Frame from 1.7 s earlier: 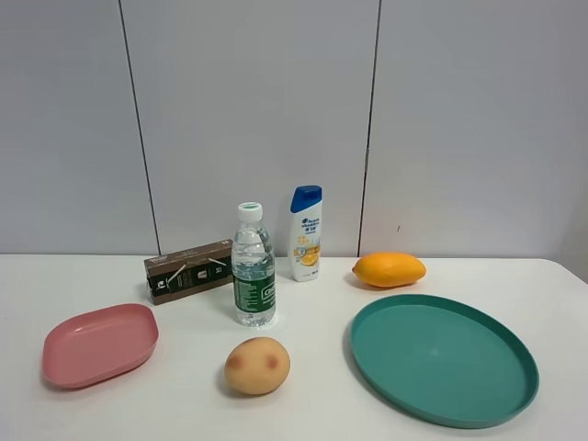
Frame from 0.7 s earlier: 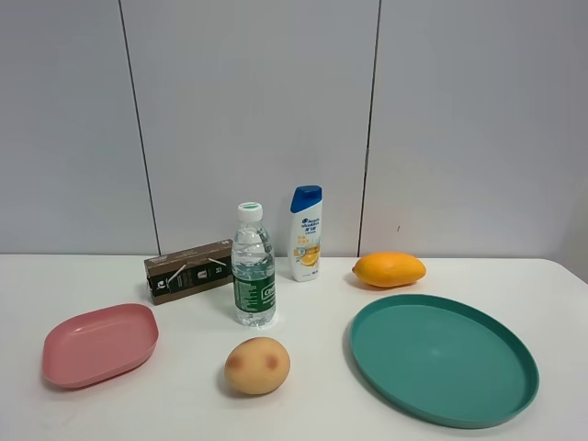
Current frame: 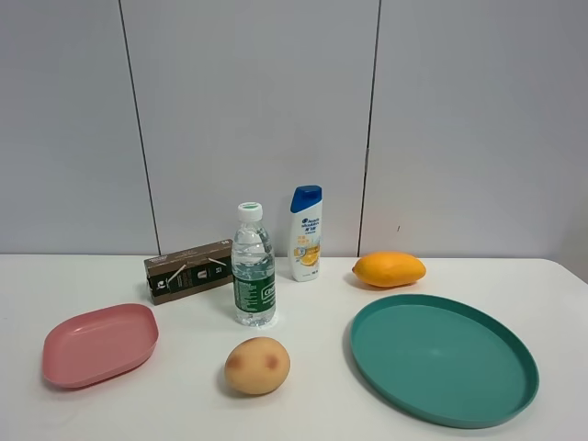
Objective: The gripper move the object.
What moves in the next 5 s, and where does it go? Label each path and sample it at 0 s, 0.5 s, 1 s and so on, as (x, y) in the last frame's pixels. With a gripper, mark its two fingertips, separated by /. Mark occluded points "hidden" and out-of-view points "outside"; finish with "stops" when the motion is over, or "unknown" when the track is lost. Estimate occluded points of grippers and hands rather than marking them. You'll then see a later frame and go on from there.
dark brown cardboard box: (191, 271) (191, 271) (191, 271) (191, 271) (191, 271) (191, 271) (191, 271) (191, 271) (191, 264) (180, 206) (172, 38)
black robot gripper: outside outside (119, 130)/(43, 105) (176, 185)/(115, 156) (181, 220)/(140, 201) (182, 247)/(160, 240) (190, 270)/(170, 265) (194, 288)/(176, 282) (191, 283)/(177, 272) (177, 217)/(161, 206) (173, 47)/(148, 29)

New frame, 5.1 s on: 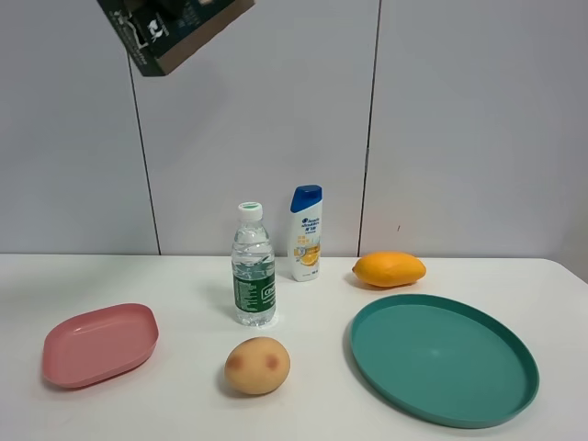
dark brown cardboard box: (172, 10) (356, 119) (491, 210) (471, 250) (454, 314) (443, 339) stops
black robot gripper: (173, 19)/(147, 0) (376, 132)/(332, 125) (523, 227)/(470, 227) (493, 273)/(458, 263) (472, 335)/(445, 320) (465, 360)/(435, 341) (474, 339)/(417, 305) (430, 215)/(356, 173) (276, 86)/(210, 56) (73, 65)/(22, 39) outside

